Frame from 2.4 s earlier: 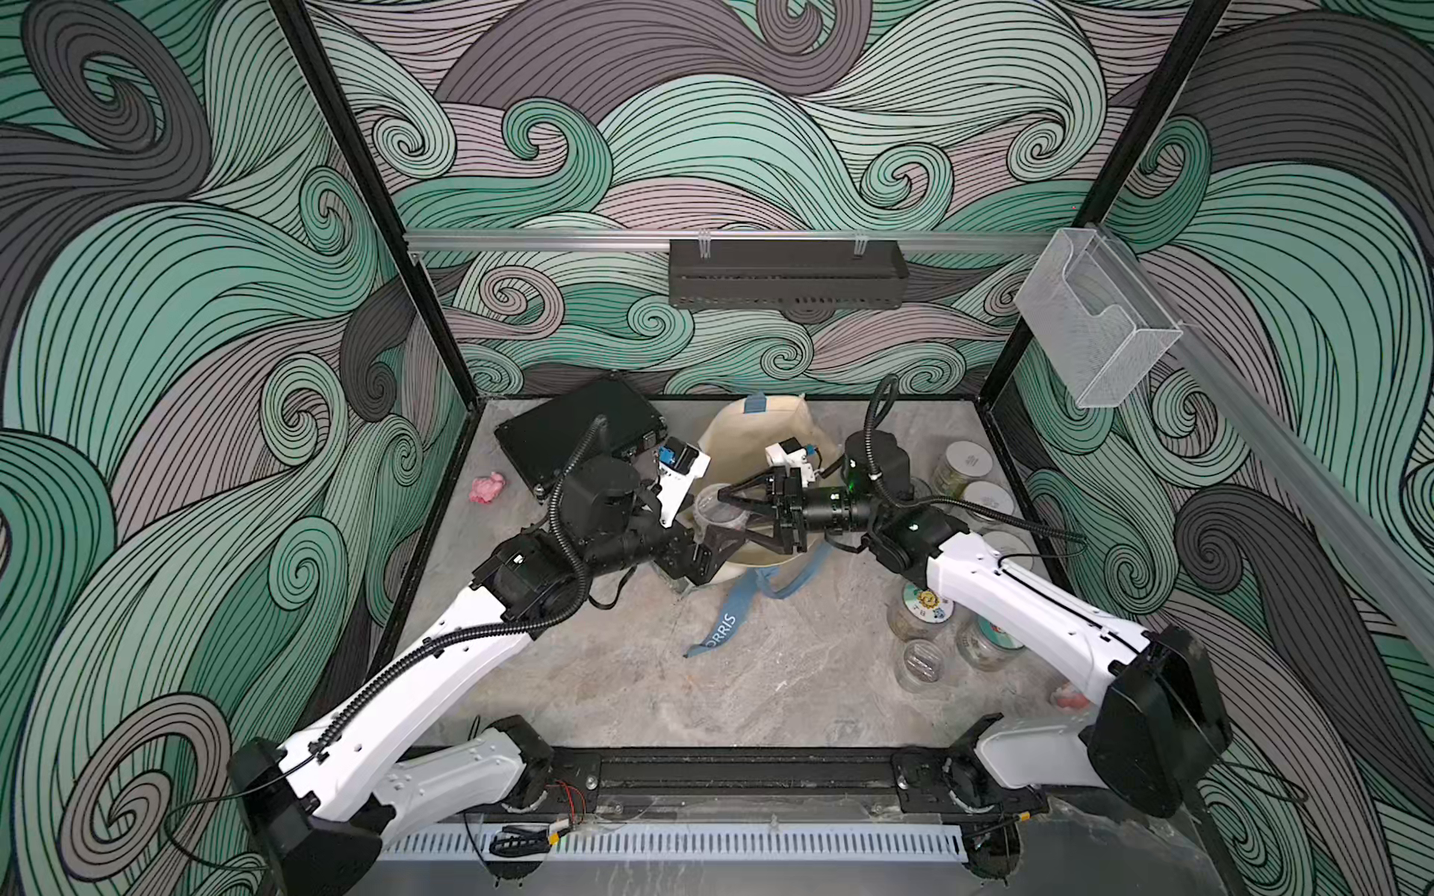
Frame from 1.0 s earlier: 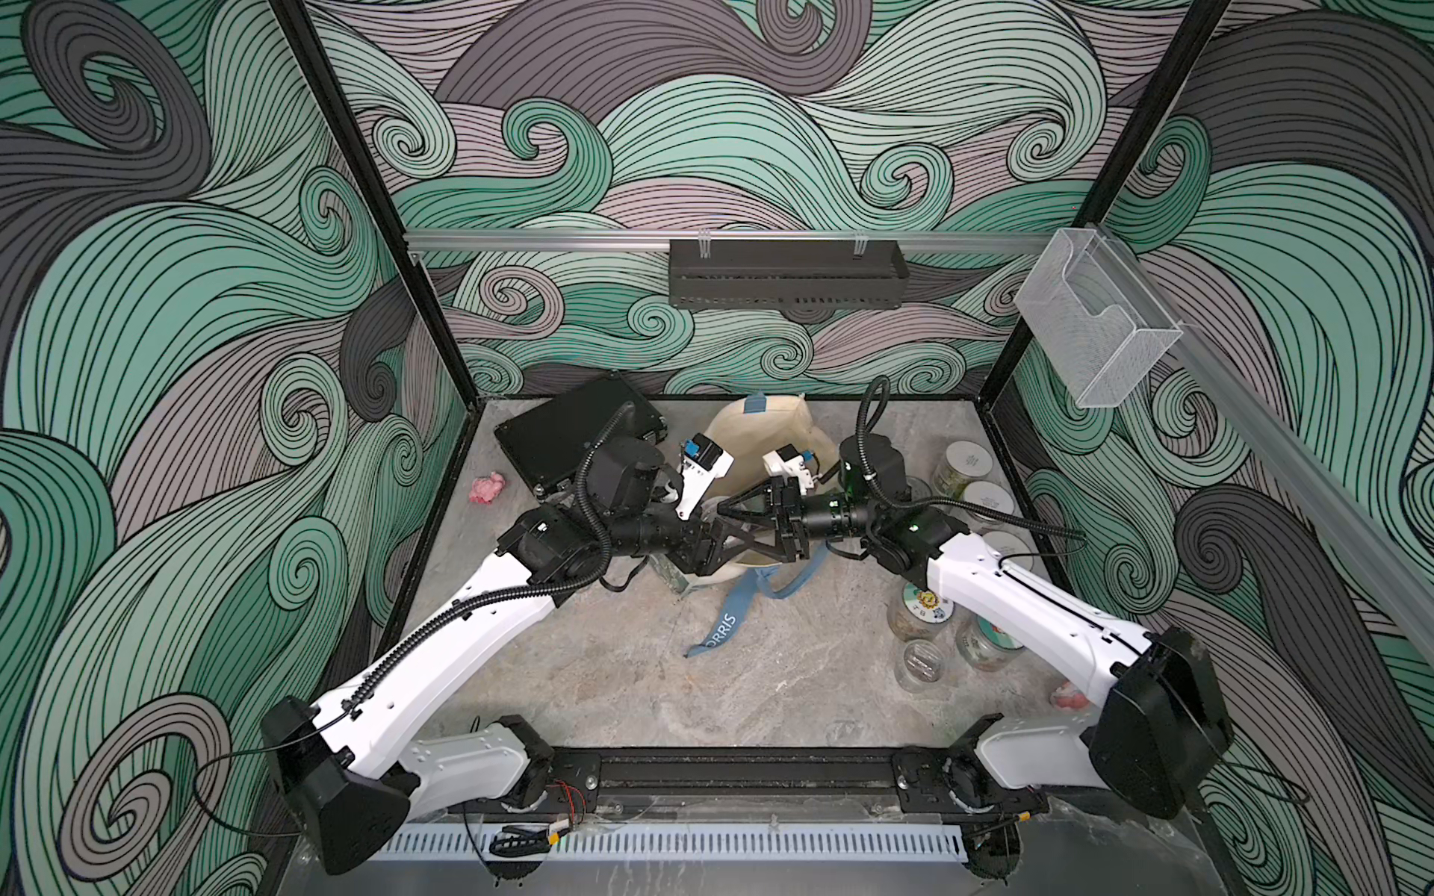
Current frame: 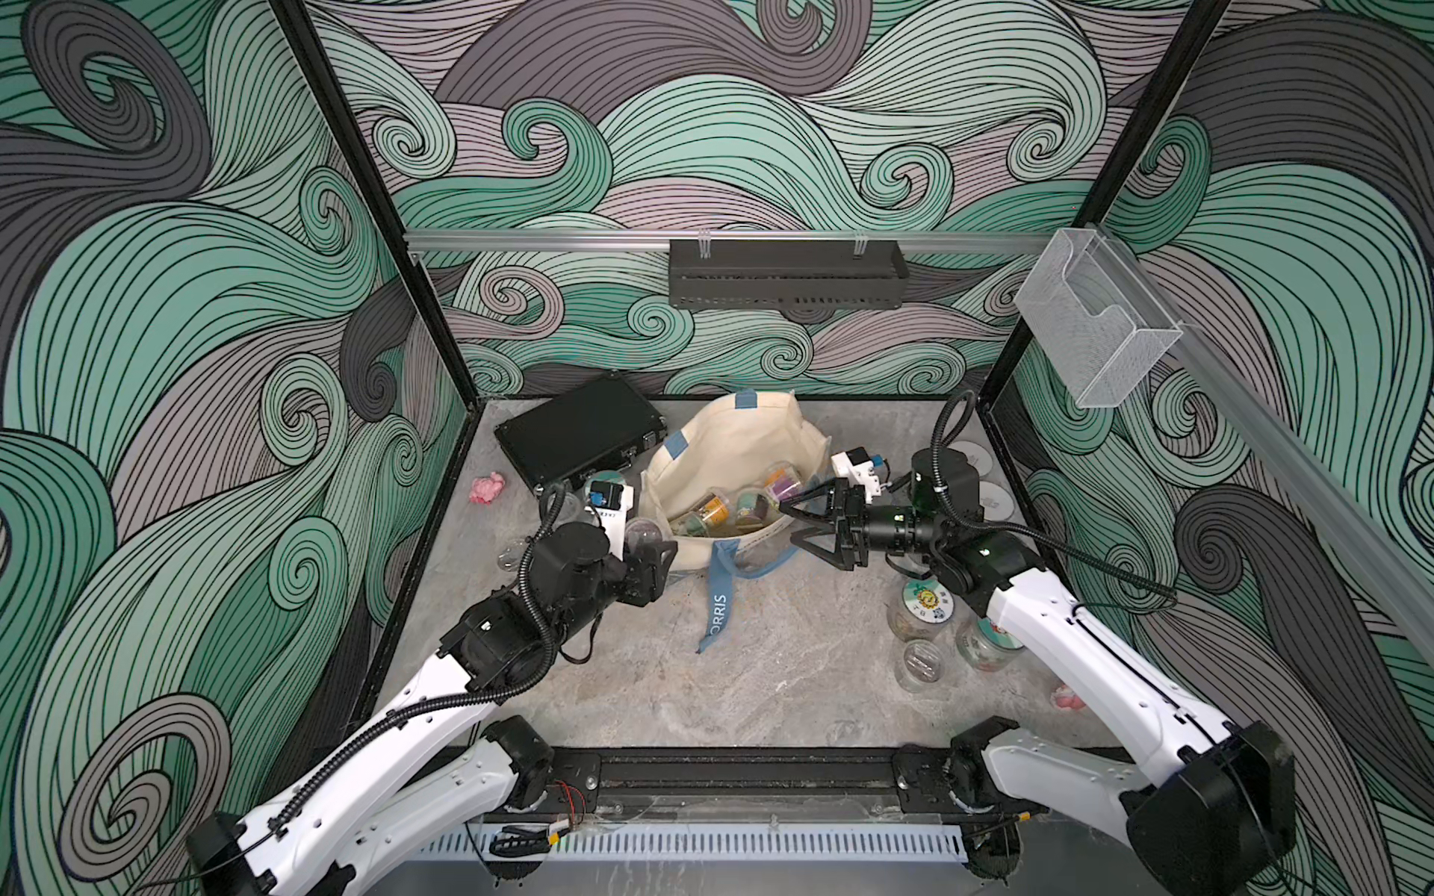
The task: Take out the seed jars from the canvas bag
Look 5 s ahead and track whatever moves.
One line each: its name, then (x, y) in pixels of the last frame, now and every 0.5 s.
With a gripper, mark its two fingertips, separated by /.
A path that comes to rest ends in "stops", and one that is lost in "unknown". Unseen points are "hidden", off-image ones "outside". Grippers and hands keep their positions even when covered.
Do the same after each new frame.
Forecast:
cream canvas bag with blue straps: (733, 482) (730, 486) (730, 486) (730, 486) (730, 486) (730, 486) (730, 486) (730, 486) (730, 486) (735, 496) (747, 528)
small clear seed jar: (643, 540) (631, 541) (612, 551) hidden hidden hidden hidden hidden (603, 587) stops
robot's left gripper: (632, 539)/(673, 545) (620, 543)/(662, 547) (599, 552)/(642, 553) (592, 579)/(634, 573) (576, 589)/(615, 578) (581, 580)/(619, 567) (584, 594)/(631, 578) (582, 549)/(640, 531) (638, 421)/(696, 433) (698, 444)/(703, 446) (725, 491)/(729, 492)
robot's right gripper: (781, 507)/(791, 538) (787, 514)/(797, 543) (789, 516)/(799, 546) (791, 518)/(801, 547) (793, 519)/(803, 549) (794, 519)/(804, 549) (793, 518)/(803, 548) (795, 518)/(806, 549) (801, 529)/(815, 557) (806, 530)/(823, 555) (779, 520)/(802, 535)

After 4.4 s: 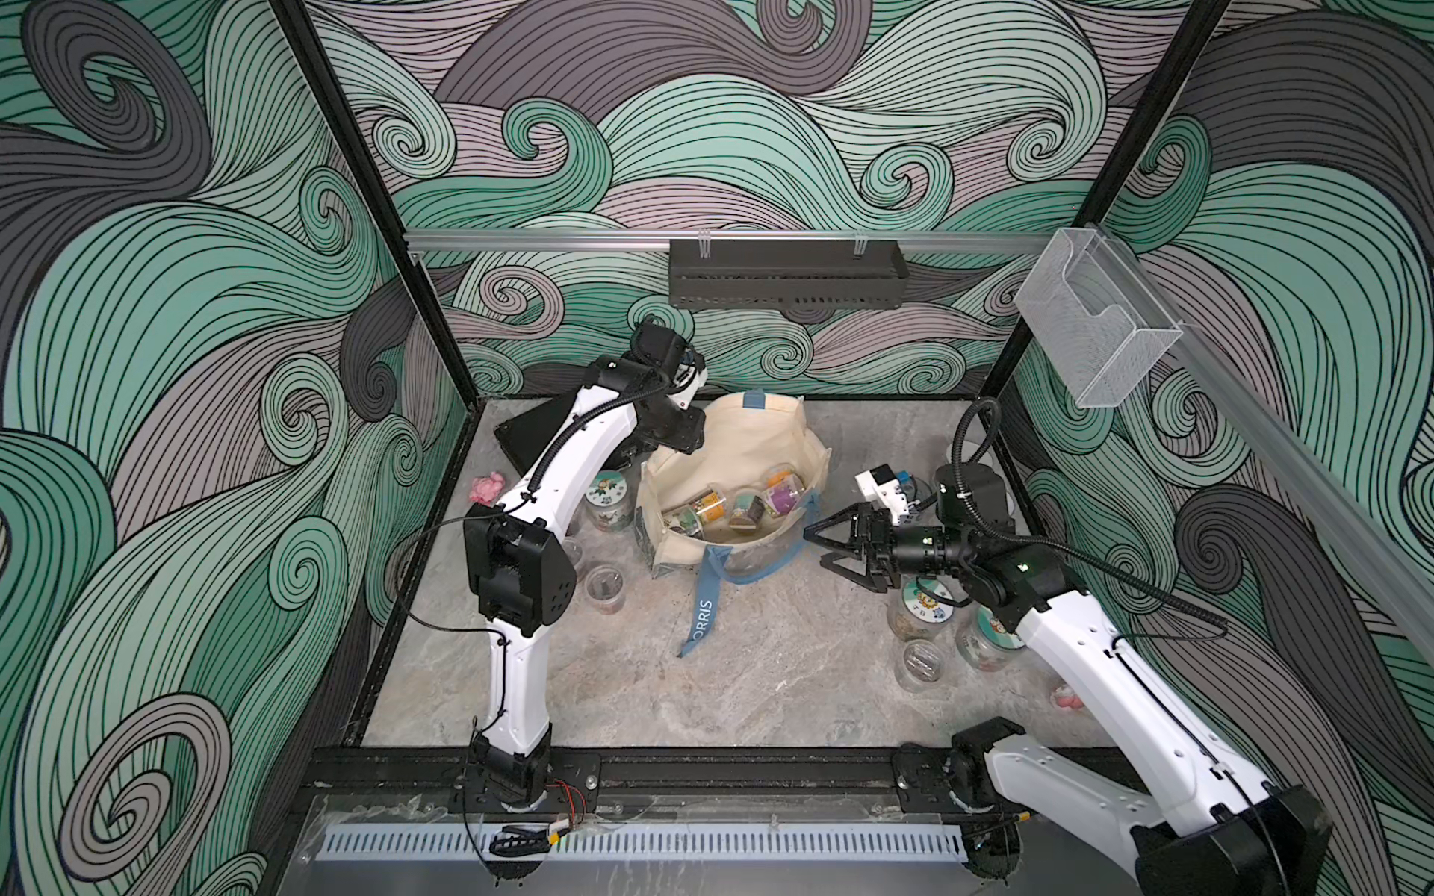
cream canvas bag with blue straps: (730, 486) (746, 524) (751, 538) (753, 545) (755, 548) (757, 552) (757, 555) (757, 554) (756, 552) (752, 549) (748, 536)
large seed jar with purple and green label: (683, 520) (692, 535) hidden hidden hidden (708, 560) hidden hidden (713, 564) (730, 548) (768, 528)
small seed jar with yellow-orange label: (710, 508) (717, 522) (723, 530) (726, 533) hidden hidden hidden hidden hidden hidden (728, 533)
robot's left gripper: (680, 437)/(704, 444) (721, 480)/(725, 482) (724, 502)/(727, 503) (733, 508)/(736, 508) (730, 513)/(733, 514) (729, 518)/(733, 519) (731, 521)/(735, 523) (732, 522)/(736, 523) (729, 521)/(733, 522) (718, 509)/(722, 511) (708, 492)/(712, 493)
robot's right gripper: (805, 534)/(821, 561) (794, 515)/(813, 534) (757, 569)/(787, 575) (760, 540)/(792, 541) (719, 543)/(747, 549) (693, 543)/(721, 571) (681, 531)/(700, 570) (676, 523)/(689, 555) (690, 534)/(706, 564) (729, 512)/(751, 536) (769, 498)/(787, 524)

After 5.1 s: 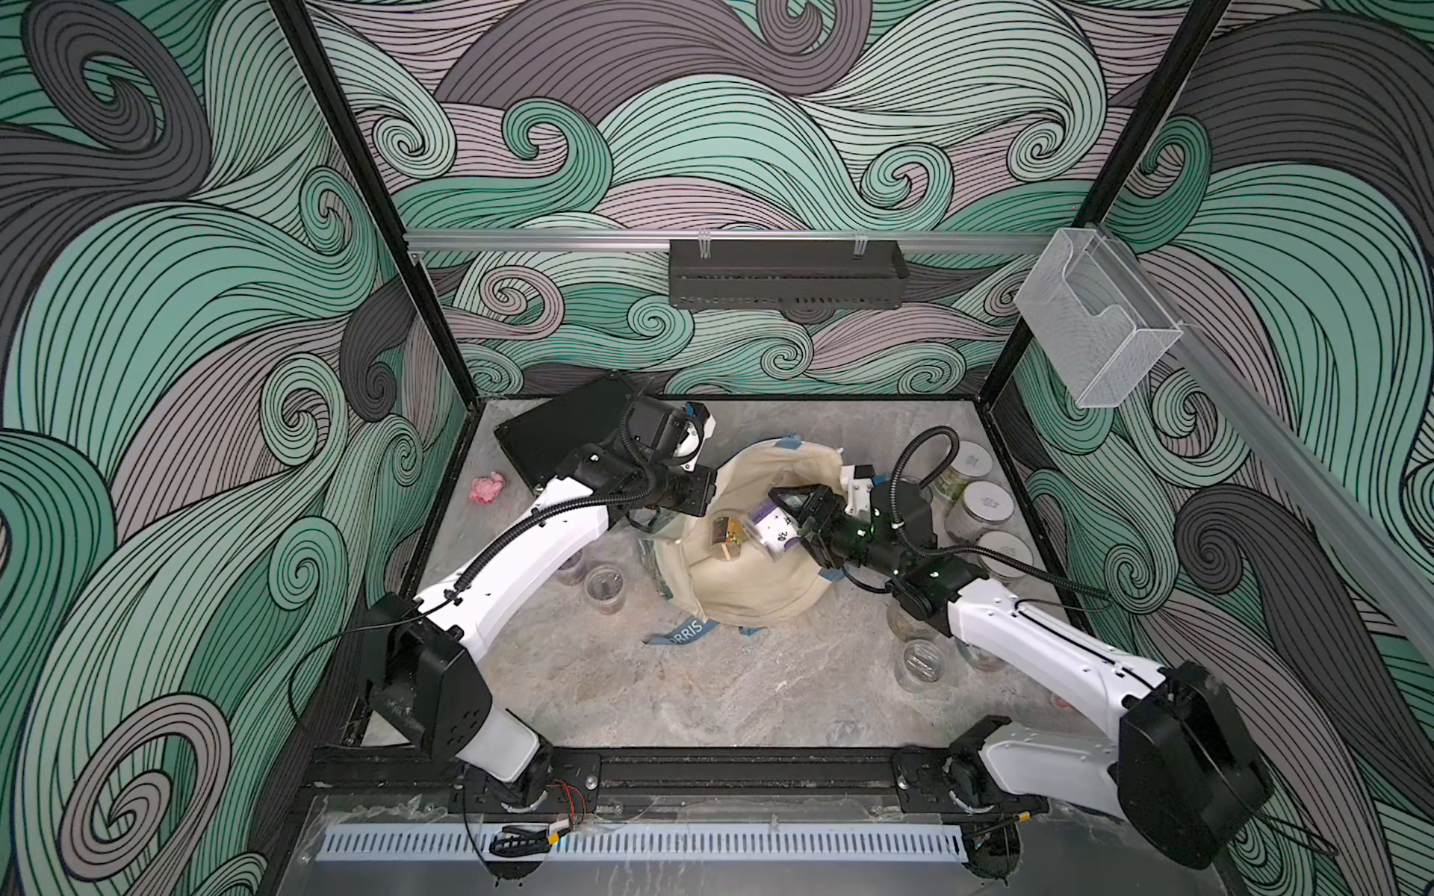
cream canvas bag with blue straps: (748, 533) (733, 503) stops
large seed jar with purple and green label: (773, 526) (759, 513) (750, 490) (737, 479) (733, 472) (735, 471) (735, 473) hidden hidden hidden (553, 638)
robot's left gripper: (706, 489)/(710, 490) (663, 464)/(701, 461) (647, 450)/(695, 449) (686, 481)/(740, 494) (698, 482)/(751, 497) (706, 482)/(750, 493) (663, 503)/(711, 507) (544, 610)/(601, 594) (518, 658)/(575, 631) (529, 659)/(580, 628) (519, 634)/(582, 598)
robot's right gripper: (773, 497)/(788, 526) (768, 479)/(770, 516) (761, 456)/(758, 498) (739, 450)/(734, 495) (739, 443)/(731, 489) (740, 440)/(730, 486) (765, 439)/(759, 493) (787, 460)/(796, 506) (791, 463)/(801, 507) stops

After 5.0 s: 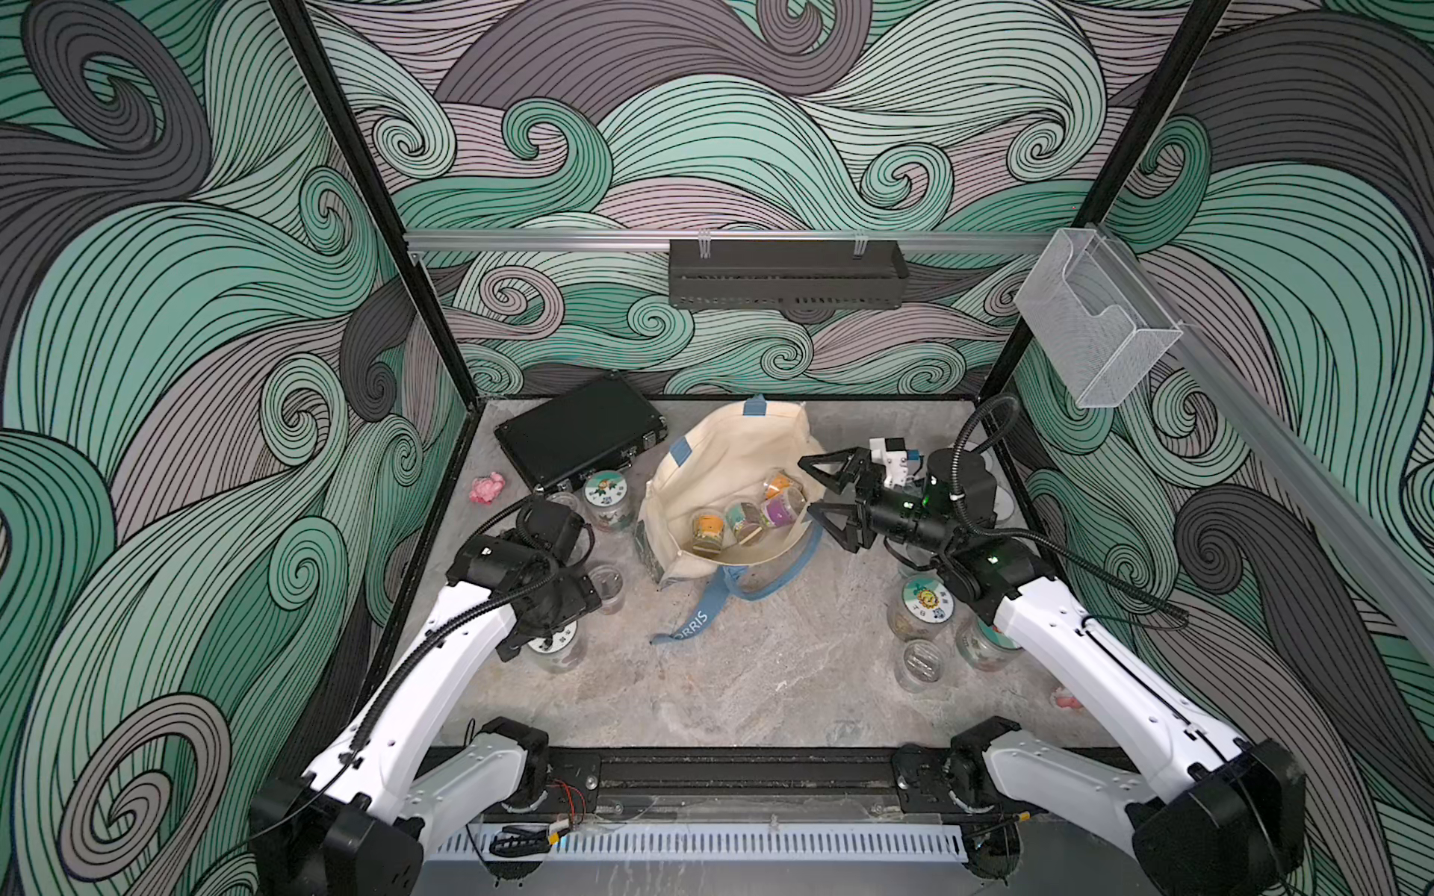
cream canvas bag with blue straps: (728, 495) (728, 495) (728, 495) (740, 514) (752, 542) (755, 548) (755, 549) (755, 549) (751, 539) (745, 525) (740, 517)
robot's left gripper: (520, 640)/(582, 603) (562, 502)/(628, 491) (661, 438)/(696, 441) (705, 468)/(709, 469) (718, 503)/(721, 505) (729, 508)/(732, 510) (729, 509)/(732, 511) (728, 509)/(731, 510) (723, 498)/(726, 499) (706, 479)/(709, 479) (704, 476)/(706, 476)
robot's right gripper: (801, 462)/(809, 507) (791, 457)/(804, 498) (791, 478)/(813, 513) (781, 491)/(809, 518) (753, 539)/(788, 549) (748, 569)/(787, 568) (735, 546)/(772, 542) (735, 549)/(771, 545) (734, 542)/(764, 540) (743, 518)/(771, 517) (751, 506)/(778, 505)

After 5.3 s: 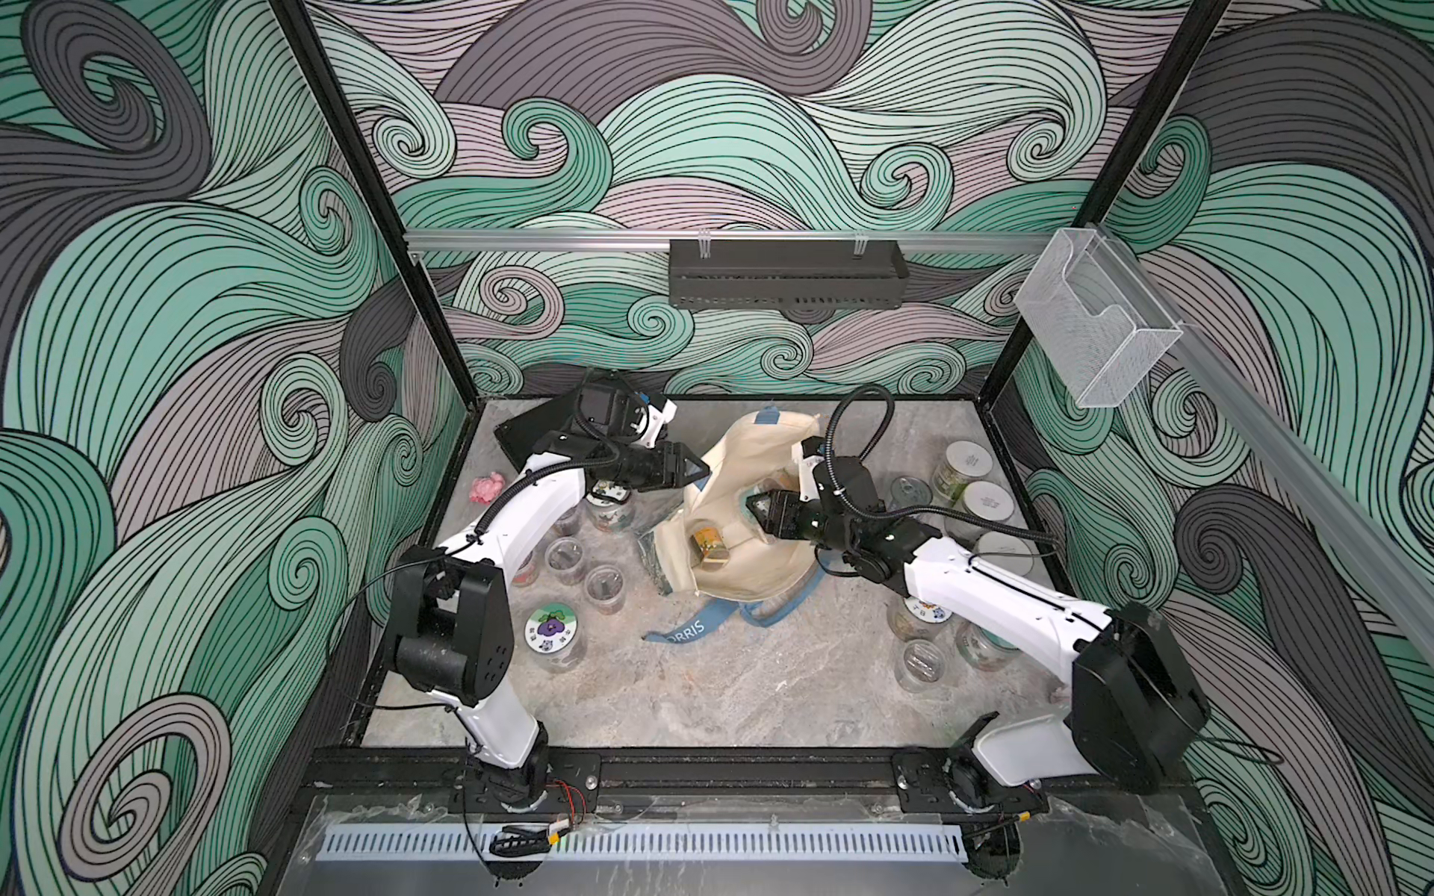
small seed jar with teal label: (762, 506) (762, 484) (760, 452) (760, 430) (755, 437) (757, 443) (744, 461) (693, 542) (647, 628) (622, 657) (607, 657)
robot's left gripper: (681, 475)/(706, 471) (646, 436)/(684, 428) (681, 440)/(721, 456) (720, 442)/(755, 462) (737, 429)/(769, 448) (743, 431)/(766, 443) (733, 442)/(757, 453) (664, 532)/(694, 537) (615, 635)/(647, 626) (591, 663)/(630, 649) (585, 658)/(626, 647)
robot's right gripper: (752, 502)/(777, 504) (761, 475)/(777, 489) (769, 430)/(768, 454) (774, 420)/(765, 447) (768, 428)/(760, 456) (766, 429)/(758, 457) (773, 432)/(763, 479) (789, 455)/(791, 496) (790, 468)/(798, 505) (798, 471)/(805, 507) (807, 473)/(813, 510)

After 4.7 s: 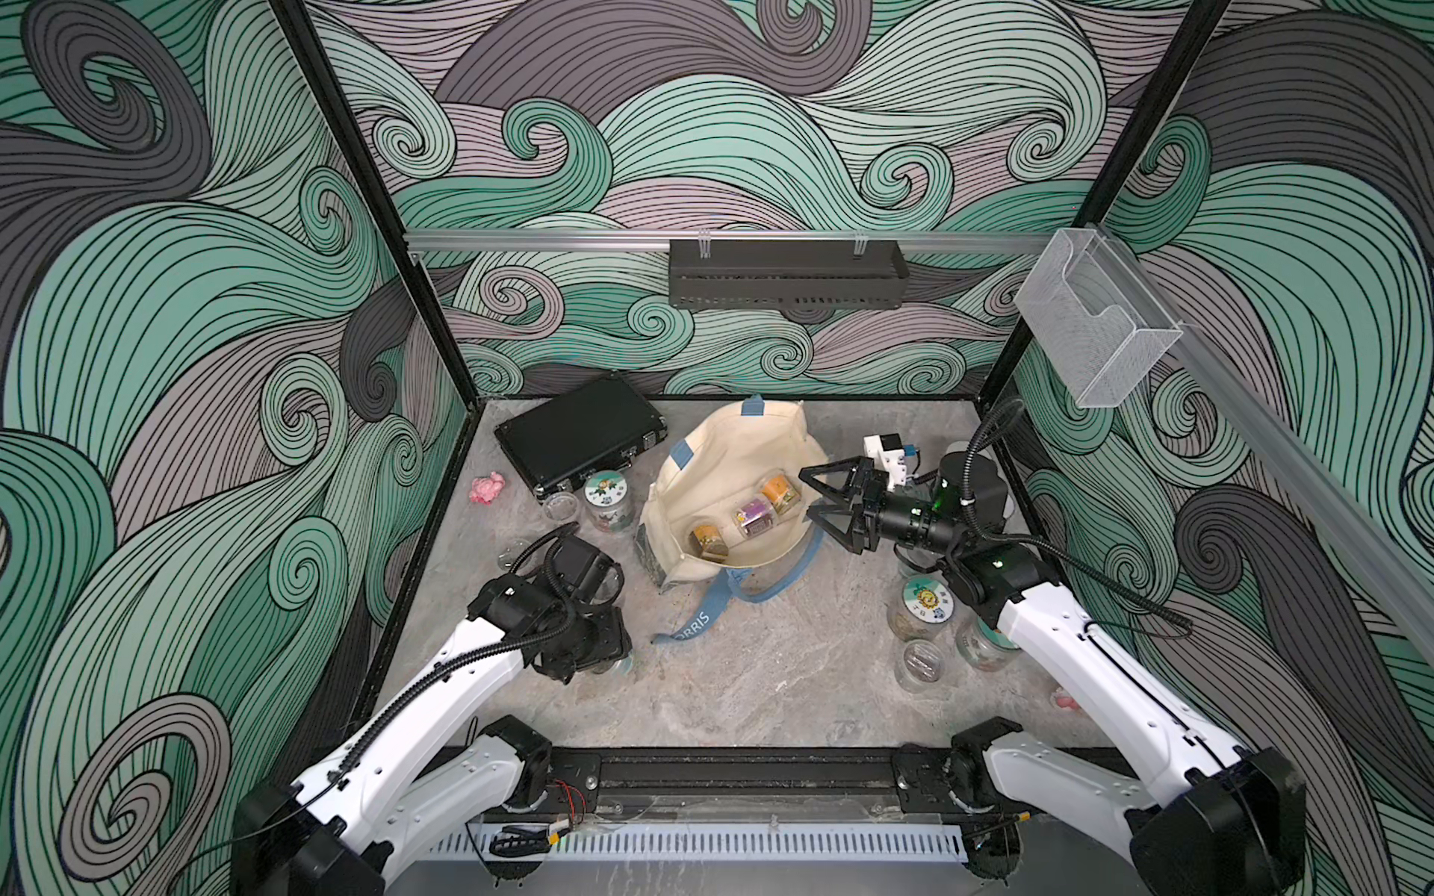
cream canvas bag with blue straps: (730, 495) (730, 495) (730, 495) (730, 495) (736, 506) (746, 526) (751, 538) stops
robot's left gripper: (586, 660)/(627, 646) (586, 658)/(629, 646) (591, 630)/(656, 615) (620, 476)/(687, 478) (675, 458)/(700, 463) (726, 497)/(729, 498) (728, 514)/(730, 516) (732, 517)/(735, 519) (732, 517)/(735, 519) (730, 515)/(733, 517) (717, 496)/(720, 497)
robot's right gripper: (801, 474)/(808, 510) (807, 473)/(813, 510) (807, 473)/(813, 510) (804, 485)/(815, 520) (804, 487)/(820, 516) (755, 507)/(776, 524) (754, 599)/(781, 607) (724, 553)/(757, 556) (704, 564)/(741, 564) (711, 560)/(739, 560) (714, 530)/(744, 527)

